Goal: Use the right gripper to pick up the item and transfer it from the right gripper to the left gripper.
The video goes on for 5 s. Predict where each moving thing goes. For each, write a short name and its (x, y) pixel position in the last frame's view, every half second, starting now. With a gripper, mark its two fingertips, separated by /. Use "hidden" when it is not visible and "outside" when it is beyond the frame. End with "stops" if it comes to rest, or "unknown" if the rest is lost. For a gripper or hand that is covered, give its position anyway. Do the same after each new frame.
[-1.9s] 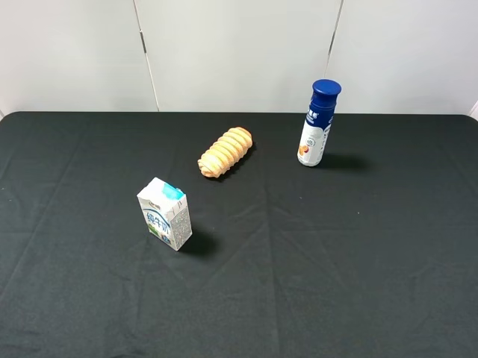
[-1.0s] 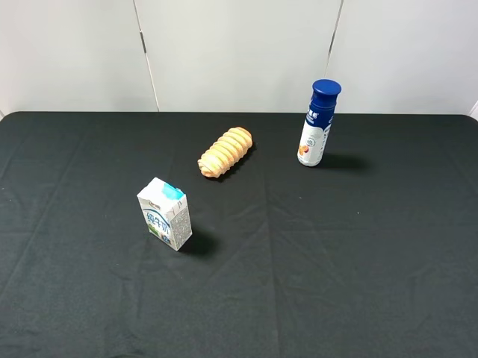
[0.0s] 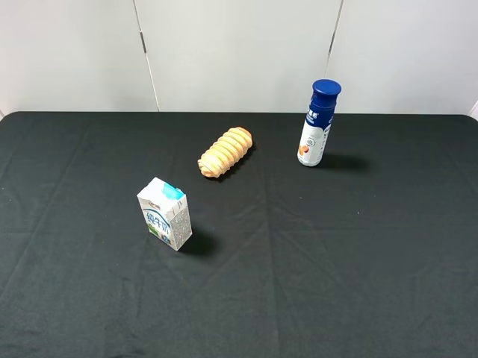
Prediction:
right gripper: outside outside outside outside (405, 72)/(477, 54) (369, 57)/(433, 43) (336, 63)/(393, 54) (318, 73)/(370, 64) (306, 85)/(354, 76) (300, 105)/(344, 96) (297, 119)/(340, 109)

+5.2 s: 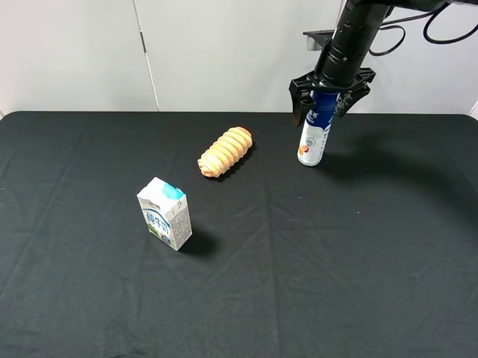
blue and white bottle: (318, 123) (320, 114) (322, 105) (314, 94) (292, 79) (270, 65) (209, 78) (168, 89) (161, 91) (153, 92) (145, 92)
right gripper: (297, 125)/(338, 114) (303, 114)/(337, 105) (309, 103)/(337, 97) (302, 90)/(327, 85) (277, 74)/(308, 69) (253, 59)/(288, 54) (189, 73)/(230, 65) (145, 85)/(192, 74) (136, 88)/(186, 77) (128, 87)/(179, 79) (119, 85)/(172, 81)

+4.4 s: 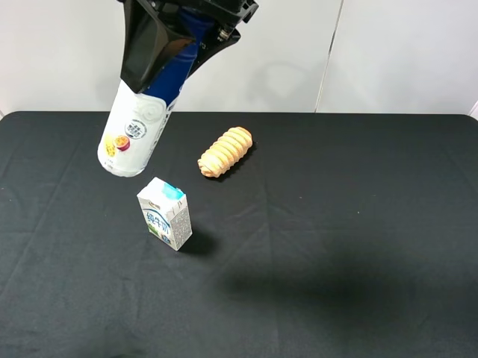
blue and white bottle: (155, 92) (147, 92) (133, 89) (101, 76) (77, 72) (76, 72) (78, 74) (81, 75) (92, 79) (124, 90) (134, 91)
right gripper: (129, 87)/(181, 78) (121, 86)/(174, 80) (105, 79)/(162, 80) (70, 60)/(135, 72) (49, 48)/(116, 69) (47, 48)/(114, 69) (49, 51)/(125, 67) (53, 54)/(138, 64) (71, 62)/(159, 63) (136, 84)/(201, 65) (166, 70)/(228, 46)
left gripper: outside outside (89, 169)/(45, 101) (121, 163)/(76, 92) (122, 161)/(75, 90) (126, 154)/(70, 82) (123, 149)/(72, 84) (118, 145)/(75, 89) (122, 143)/(85, 96) (149, 148)/(117, 109) (156, 143)/(126, 106)

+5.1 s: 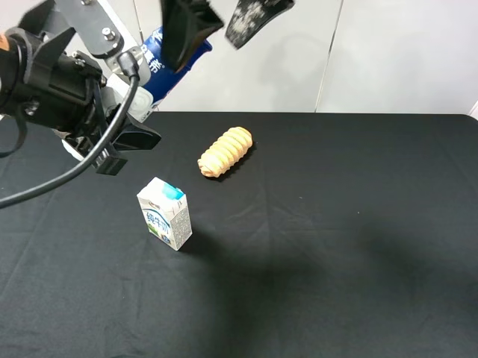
blue and white bottle: (135, 92) (139, 96) (142, 100) (142, 100) (142, 100) (142, 100) (141, 100) (136, 109) (120, 96) (66, 52) (33, 62)
right gripper: (170, 68)/(232, 43) (230, 41)/(293, 19) (275, 20)/(340, 0) outside outside outside outside outside outside outside outside
left gripper: (158, 142)/(128, 105) (160, 146)/(130, 110) (161, 150)/(131, 114) (161, 150)/(131, 114) (161, 150)/(131, 114) (161, 150)/(131, 114) (162, 151)/(131, 115) (160, 160)/(129, 125) (149, 145)/(114, 112) (104, 98)/(60, 73) (72, 101)/(29, 84)

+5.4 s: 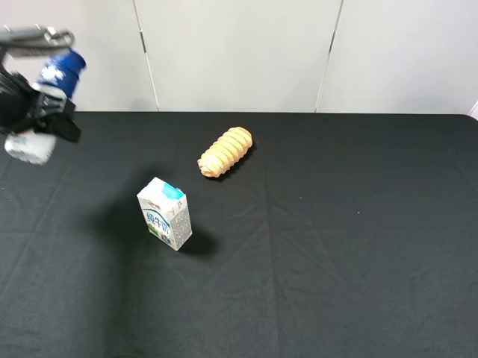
blue and white bottle: (46, 107) (73, 136) (86, 151) (90, 156) (96, 163) (101, 169) stops
left gripper: (78, 138)/(43, 125) (97, 161)/(68, 149) (106, 173)/(80, 161) (106, 163)/(74, 154) (104, 145)/(63, 140) (102, 126)/(51, 126) (45, 67)/(4, 68) outside outside outside outside

